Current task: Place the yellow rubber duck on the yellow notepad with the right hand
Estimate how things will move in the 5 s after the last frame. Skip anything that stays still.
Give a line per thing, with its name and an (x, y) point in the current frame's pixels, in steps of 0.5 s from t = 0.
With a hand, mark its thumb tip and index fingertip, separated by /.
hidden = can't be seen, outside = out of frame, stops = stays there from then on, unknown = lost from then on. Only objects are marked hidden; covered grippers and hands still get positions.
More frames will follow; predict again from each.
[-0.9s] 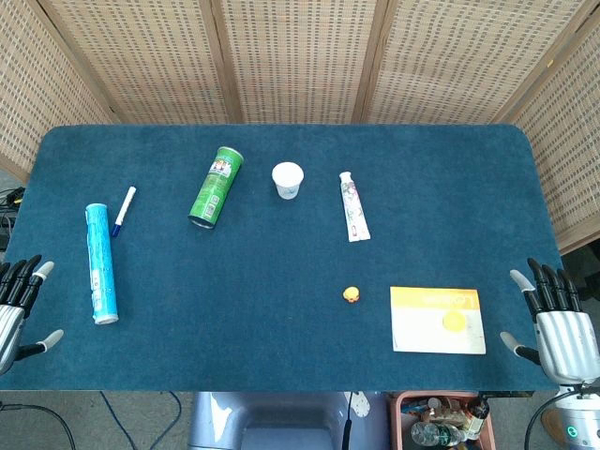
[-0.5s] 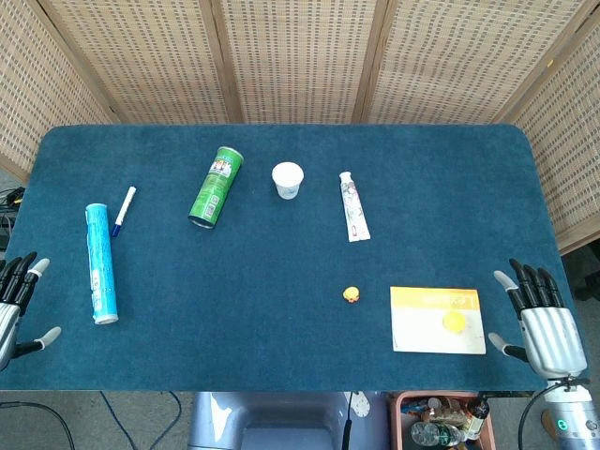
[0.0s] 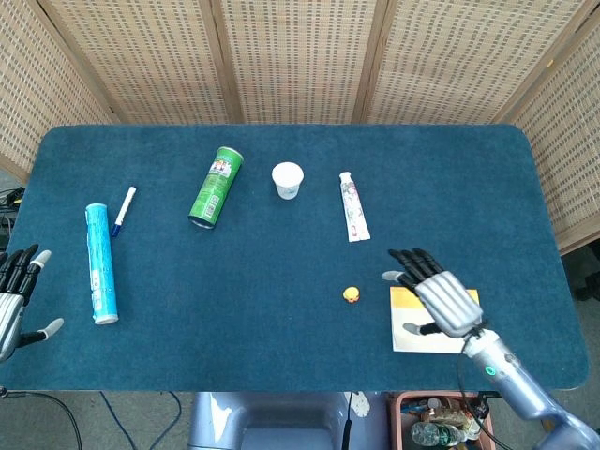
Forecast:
yellow rubber duck: (351, 294) (351, 294) (351, 294) (351, 294) (351, 293) (401, 286) (432, 304) (452, 318) stops
left robot hand: (62, 321)/(50, 252) (64, 316)/(52, 247) (66, 317)/(55, 247) (65, 316)/(53, 247) (65, 317)/(54, 247) (67, 319)/(59, 249) (70, 320)/(63, 251) stops
right robot hand: (404, 325)/(382, 276) (354, 304)/(337, 276) (352, 307)/(343, 286) (352, 303)/(346, 285) (352, 301)/(347, 287) (404, 295)/(397, 278) (434, 313)/(428, 296) (454, 326)/(449, 309) (459, 330)/(453, 313) (461, 333)/(452, 307) (463, 339)/(449, 293)

